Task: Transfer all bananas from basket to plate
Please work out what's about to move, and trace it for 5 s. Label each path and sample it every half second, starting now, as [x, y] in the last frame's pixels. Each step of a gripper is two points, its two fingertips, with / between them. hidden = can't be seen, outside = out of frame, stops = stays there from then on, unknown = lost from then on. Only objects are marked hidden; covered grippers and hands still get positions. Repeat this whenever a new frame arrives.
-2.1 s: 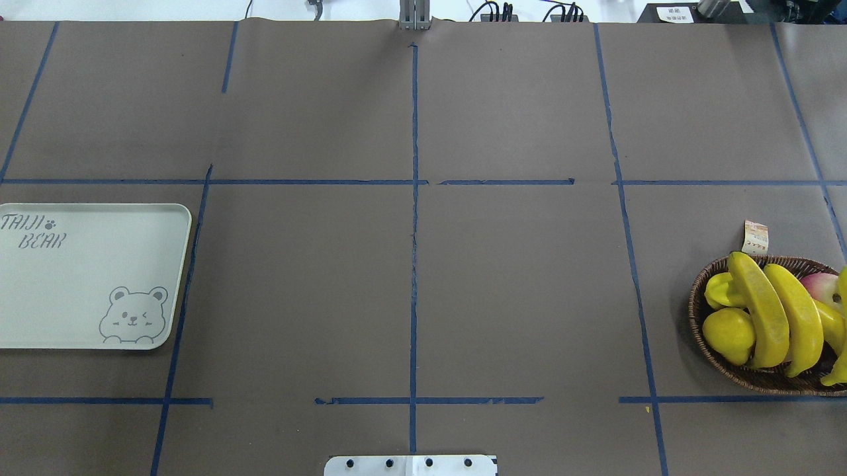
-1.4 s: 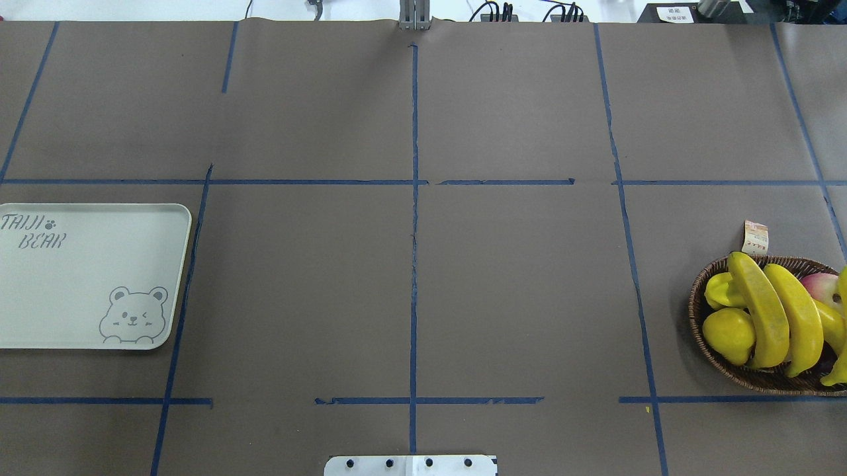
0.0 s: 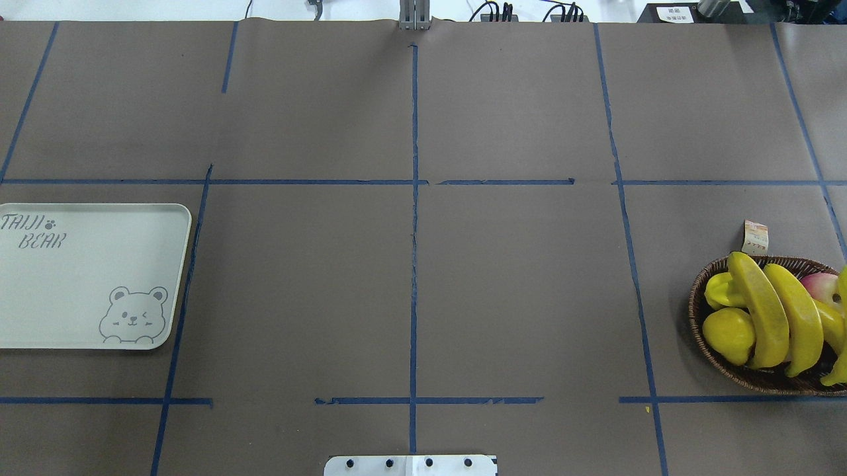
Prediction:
bright yellow banana: [843, 331] [843, 331] [843, 331] [843, 331] [843, 331] [839, 321] [845, 304] [831, 268] [753, 238] [639, 224] [546, 228]
robot's left gripper: outside outside outside outside outside outside outside outside outside outside/[28, 180] [158, 182]/[199, 191]
robot's right gripper: outside [834, 305]/outside [831, 323]/outside [840, 338]/outside [836, 348]/outside [840, 351]/outside outside [818, 298]/[845, 302] [726, 259]/[749, 264] [573, 248]/[593, 256] [480, 254]/[497, 261]

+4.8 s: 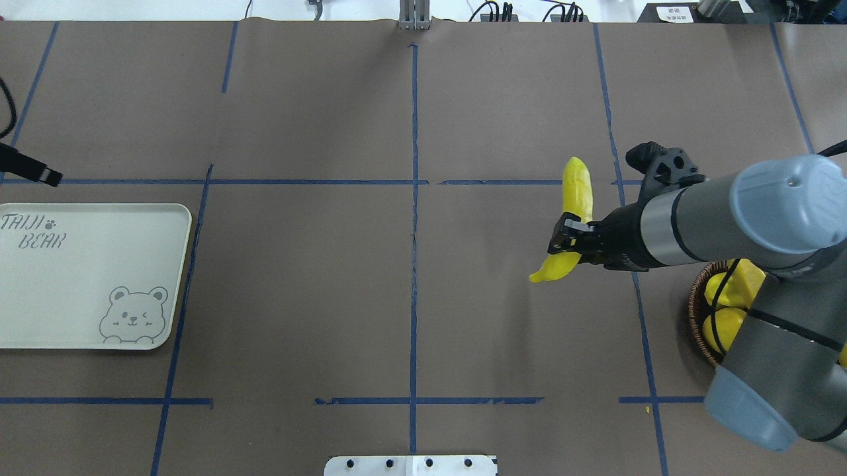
bright yellow banana: [572, 222] [515, 234] [459, 246] [412, 255] [411, 253] [410, 252] [409, 250] [408, 248] [388, 241] [311, 213] [246, 220]
robot's left gripper: [76, 169]/[117, 184] [245, 194]/[288, 197] [343, 210]/[392, 205] [378, 221]/[426, 211] [392, 234]/[436, 226] [410, 235]/[432, 230] [412, 234]/[431, 230] [410, 232]/[428, 228] [391, 223]/[409, 217] [311, 194]/[328, 187] [215, 208]/[236, 203]
robot's right gripper: [516, 248]/[535, 257] [443, 265]/[459, 272] [399, 277]/[416, 283] [392, 280]/[408, 286] [388, 280]/[405, 286] [388, 280]/[405, 285] [387, 279]/[404, 284] [382, 268]/[423, 282] [391, 260]/[434, 276] [430, 246]/[478, 265] [501, 252]/[558, 267]

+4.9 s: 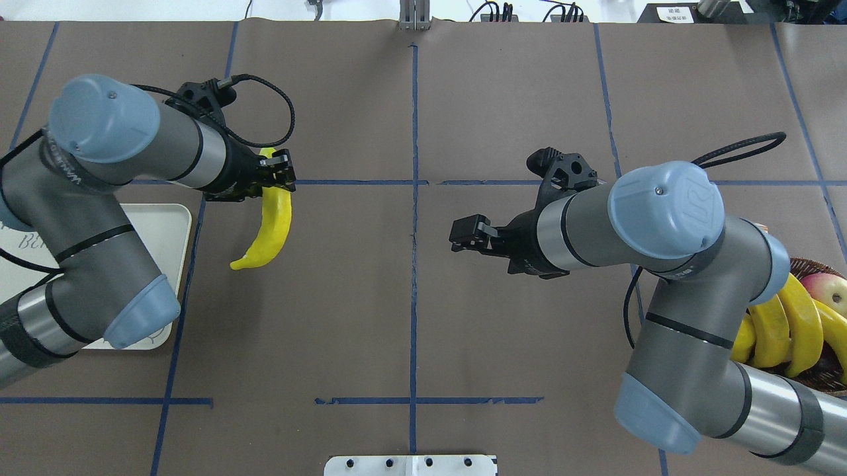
bright yellow banana: [271, 214] [130, 246] [69, 249] [19, 248] [4, 250] [8, 254] [13, 258] stops
robot's left gripper: [235, 202]/[255, 197] [127, 226]/[151, 224] [40, 225]/[66, 223] outside/[15, 223] outside/[11, 230] outside/[17, 227] [5, 234]/[27, 223] outside/[30, 214] outside/[37, 209] stops
robot's right gripper: [484, 250]/[539, 267] [596, 249]/[658, 252] [684, 239]/[746, 235] [695, 239]/[758, 235] [696, 238]/[759, 235] [696, 238]/[759, 235] [697, 237]/[760, 234] [721, 237]/[784, 232] [793, 264]/outside [774, 278]/[837, 269] [737, 290]/[796, 281]

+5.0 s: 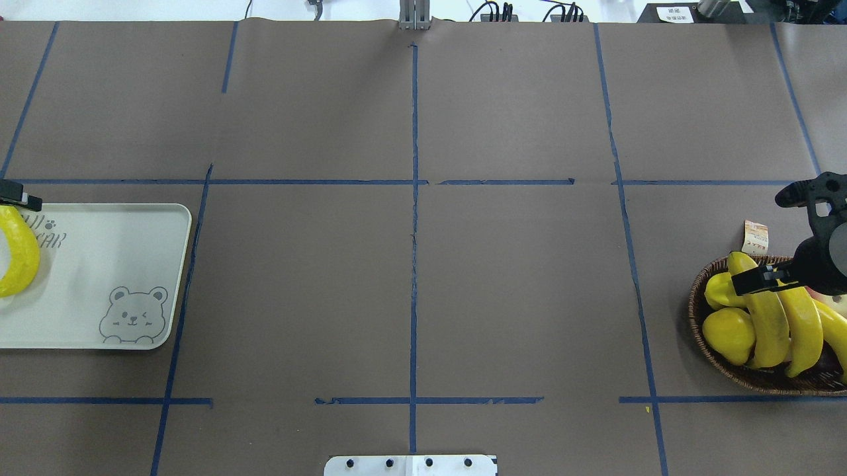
darker yellow banana: [762, 308] [762, 308] [762, 308] [761, 304] [760, 301] [747, 290] [676, 266] [568, 260] [473, 261] [419, 268] [404, 271]
robot's left gripper: outside/[39, 207] outside/[39, 207] outside/[38, 208] outside/[38, 208] outside/[38, 208] [1, 215]/[40, 207] [20, 203]/[55, 197] [114, 181]/[145, 172] [230, 182]/[263, 163] [334, 205]/[372, 182] [378, 233]/[418, 210]
robot's right gripper: [737, 292]/[795, 283] [734, 309]/[786, 299] [734, 319]/[782, 309] [738, 321]/[776, 313] [743, 312]/[768, 307] [727, 295]/[752, 292] [643, 263]/[665, 266] [559, 256]/[577, 262] [458, 264]/[476, 270] [399, 272]/[418, 277] [384, 273]/[404, 279]

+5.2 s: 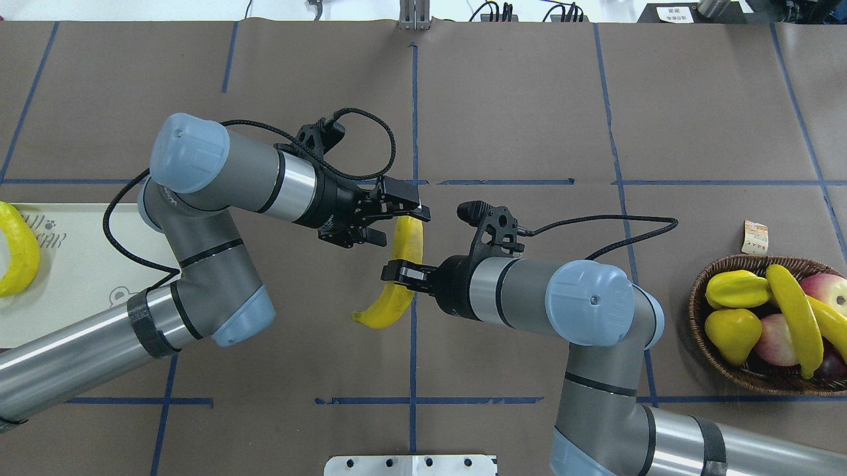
darker yellow banana: [401, 271] [401, 271] [401, 271] [403, 272] [396, 268] [376, 256] [341, 254] [250, 268] [168, 261] [127, 239] [73, 227]
robot's left gripper: [388, 241]/[429, 218] [408, 249]/[435, 234] [414, 247]/[431, 238] [412, 245]/[428, 237] [407, 242]/[422, 234] [381, 226]/[396, 217] [349, 222]/[366, 215] [265, 232]/[287, 230] [175, 227]/[200, 227] [123, 196]/[148, 188] [62, 187]/[83, 175]
robot's right gripper: [384, 274]/[403, 279] [383, 273]/[402, 279] [383, 272]/[402, 278] [378, 268]/[410, 278] [377, 264]/[422, 278] [395, 258]/[443, 273] [440, 259]/[495, 275] [517, 258]/[577, 266] [613, 245]/[675, 241] [715, 236]/[776, 223] [776, 238]/[836, 221]

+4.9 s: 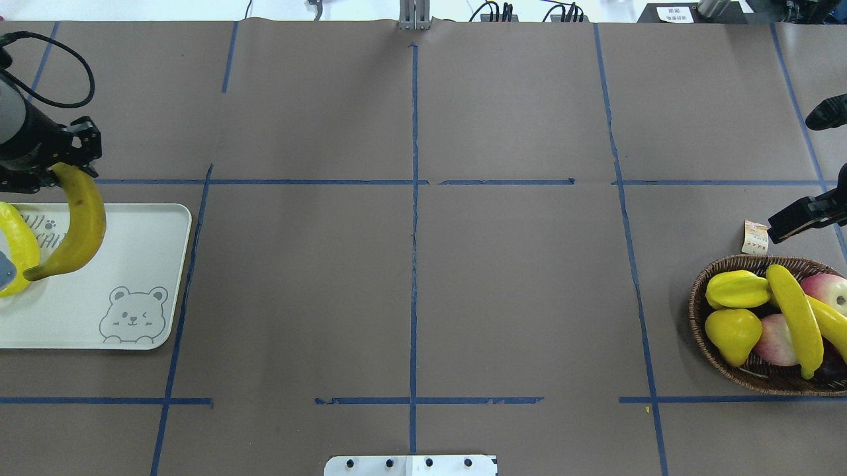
darker yellow banana: [78, 225] [50, 238] [46, 245] [49, 249] stops
robot's left gripper: [71, 186]/[92, 175] [43, 204]/[61, 192] [40, 218]/[55, 206] [42, 221]/[56, 209] [26, 229]/[61, 200] [28, 225]/[66, 192] [35, 210]/[77, 182] outside/[53, 198] [15, 205]/[81, 205] [62, 214]/[125, 219] [80, 225]/[142, 231]
robot's right gripper: [772, 237]/[833, 220] [780, 238]/[840, 221] [779, 238]/[839, 221] [779, 238]/[839, 221] [779, 237]/[839, 221] [779, 237]/[839, 220] [779, 237]/[840, 220] [779, 237]/[840, 221] [780, 237]/[841, 222] [797, 261]/outside [778, 308]/[841, 299]

